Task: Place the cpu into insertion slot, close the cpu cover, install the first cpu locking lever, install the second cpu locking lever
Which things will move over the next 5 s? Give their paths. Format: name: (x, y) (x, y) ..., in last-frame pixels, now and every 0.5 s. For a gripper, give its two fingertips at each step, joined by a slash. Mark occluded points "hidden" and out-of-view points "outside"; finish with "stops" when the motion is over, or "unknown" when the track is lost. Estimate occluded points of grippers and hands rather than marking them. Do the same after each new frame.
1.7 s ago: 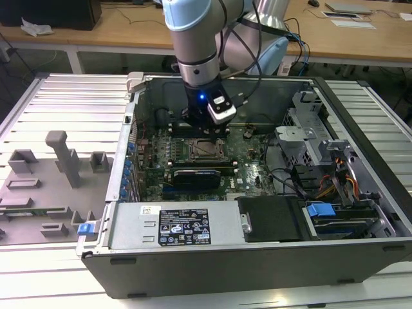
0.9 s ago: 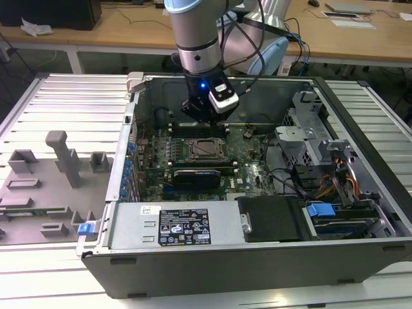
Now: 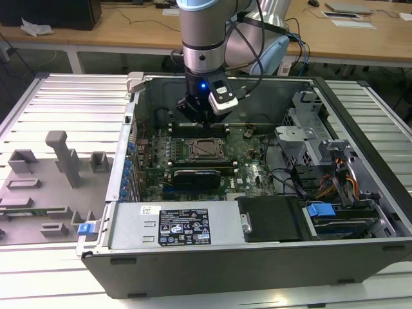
gripper: (207, 134)/(207, 134) (207, 136)/(207, 136) (208, 142)/(208, 142) (208, 141)/(208, 141) (209, 140)/(208, 140) (209, 140)/(208, 140) (209, 140)/(208, 140) (209, 143)/(209, 143) (209, 147)/(209, 147) (209, 150)/(209, 150) (207, 153)/(207, 153)

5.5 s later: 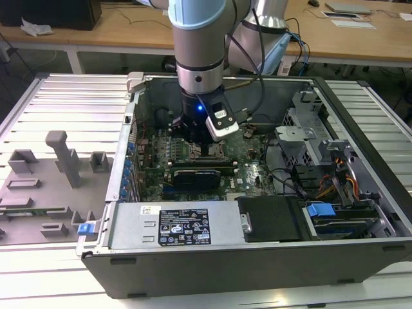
gripper: (205, 154)/(205, 154) (203, 154)/(203, 154) (203, 156)/(202, 156) (201, 156)/(200, 156) (198, 157)/(198, 157) (194, 158)/(194, 158) (192, 158)/(191, 158) stops

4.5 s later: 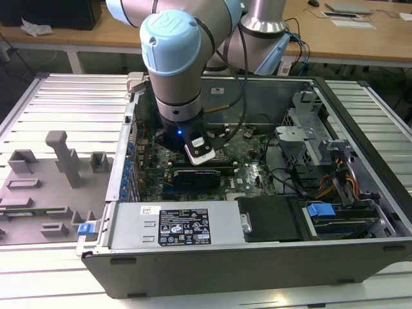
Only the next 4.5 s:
gripper: (189, 158)/(189, 158) (189, 158)/(189, 158) (189, 154)/(189, 154) (191, 154)/(191, 154) (196, 154)/(196, 154) (200, 151)/(200, 151) (204, 147)/(204, 147) (207, 146)/(207, 146) stops

